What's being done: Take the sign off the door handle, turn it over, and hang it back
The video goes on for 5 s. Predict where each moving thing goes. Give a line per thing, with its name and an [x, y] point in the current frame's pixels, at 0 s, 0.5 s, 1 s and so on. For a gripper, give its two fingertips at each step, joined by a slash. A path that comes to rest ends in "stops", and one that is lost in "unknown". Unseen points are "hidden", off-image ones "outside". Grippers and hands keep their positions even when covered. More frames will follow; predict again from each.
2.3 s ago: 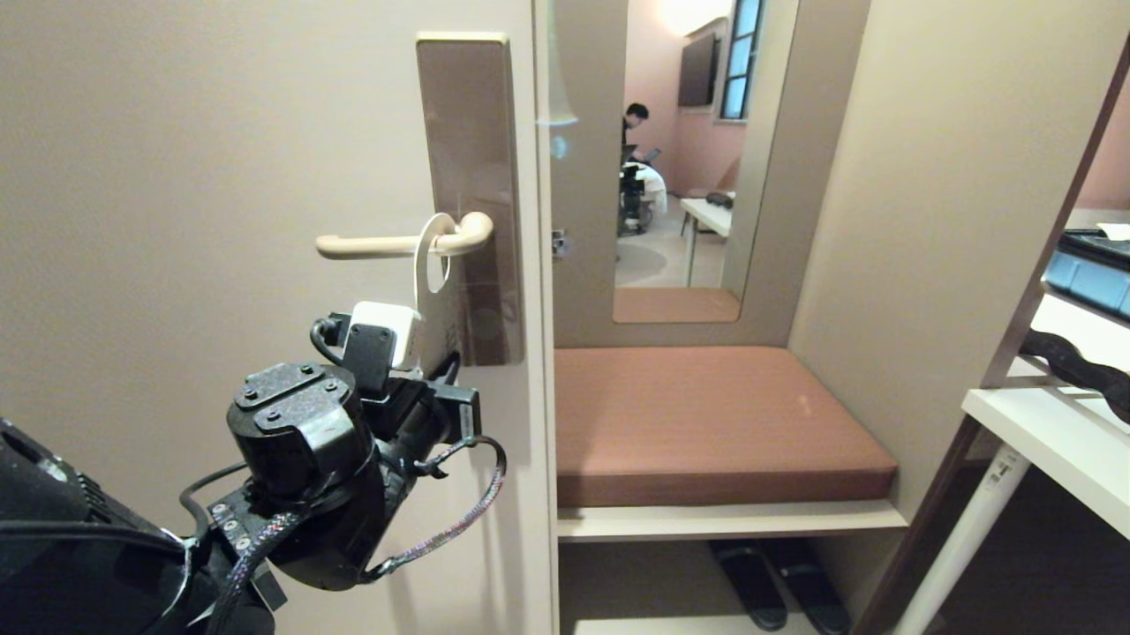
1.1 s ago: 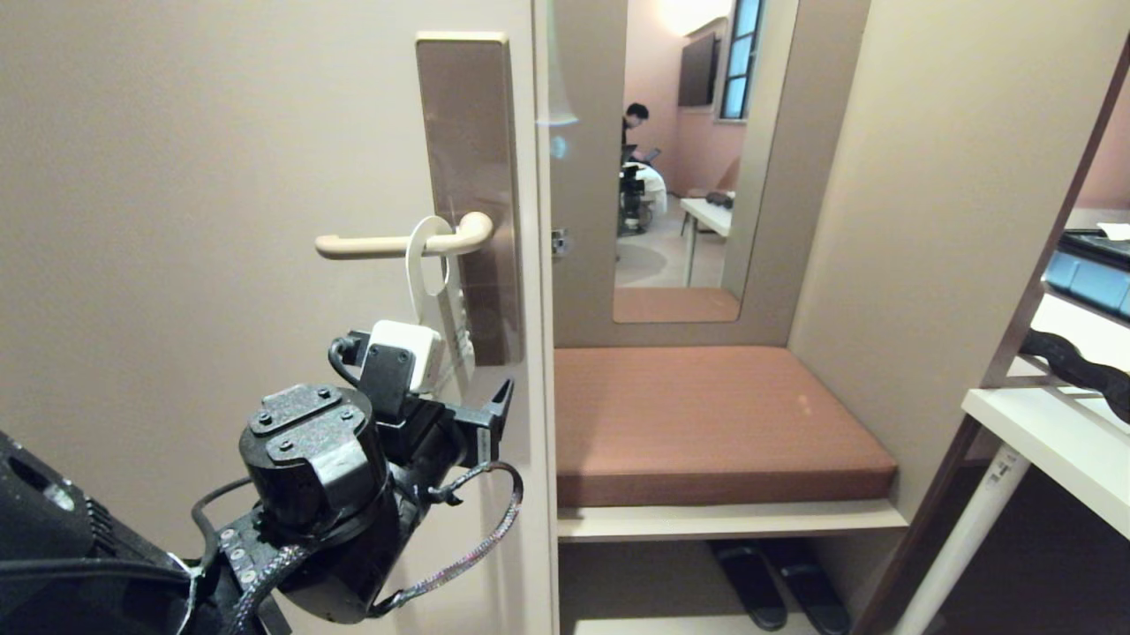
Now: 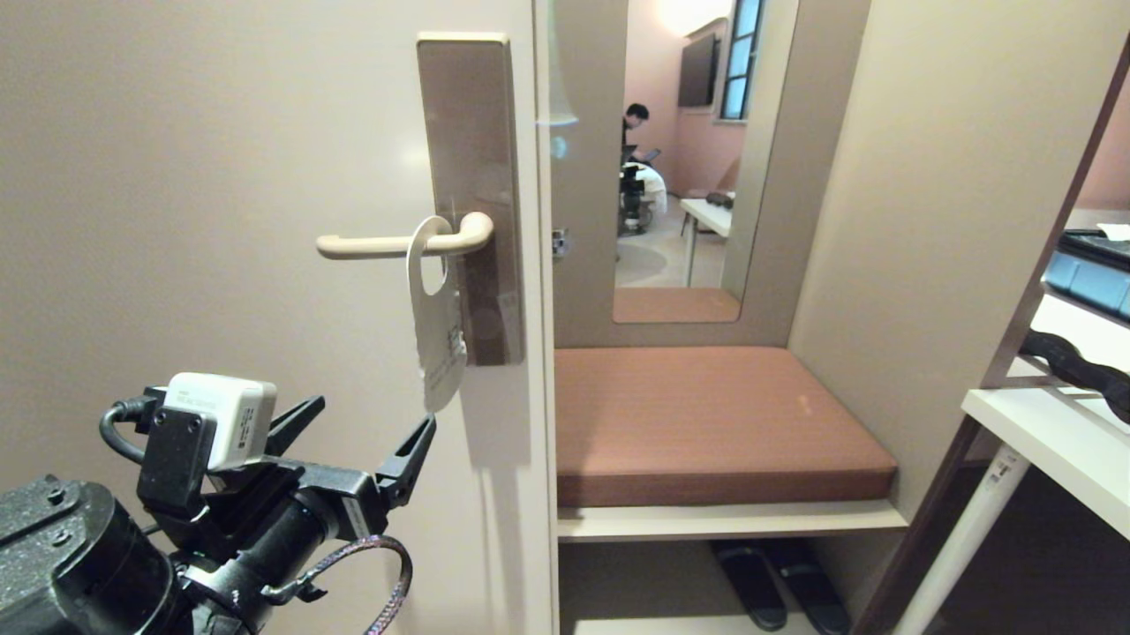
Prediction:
blue and white door hanger sign: [436, 314] [438, 314] [440, 314] [434, 314] [436, 314] [446, 312] [457, 310] [476, 307] stops
robot's left gripper: [318, 401]/[429, 417] [308, 410]/[420, 425] [321, 421]/[380, 429] [338, 392]/[340, 392] [376, 325]/[378, 325] [416, 311]/[418, 311] [453, 312]/[455, 313] [482, 302]/[484, 303] [489, 309]/[491, 309] [486, 294]/[487, 294] [484, 297]/[486, 297]

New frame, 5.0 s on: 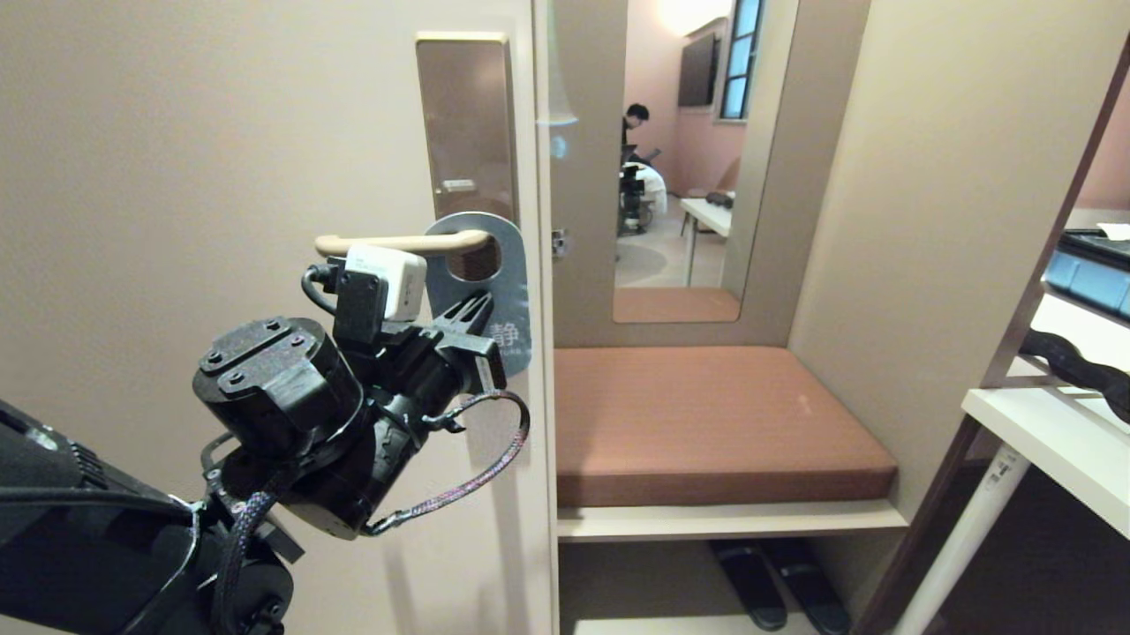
robot's left gripper: [484, 297]/[486, 297] [460, 328]/[461, 329] [385, 376]/[386, 377] [247, 384]/[249, 384] [167, 405]/[169, 405] [118, 411]/[121, 411] [50, 501]/[53, 501] [43, 616]/[46, 616] outside outside outside

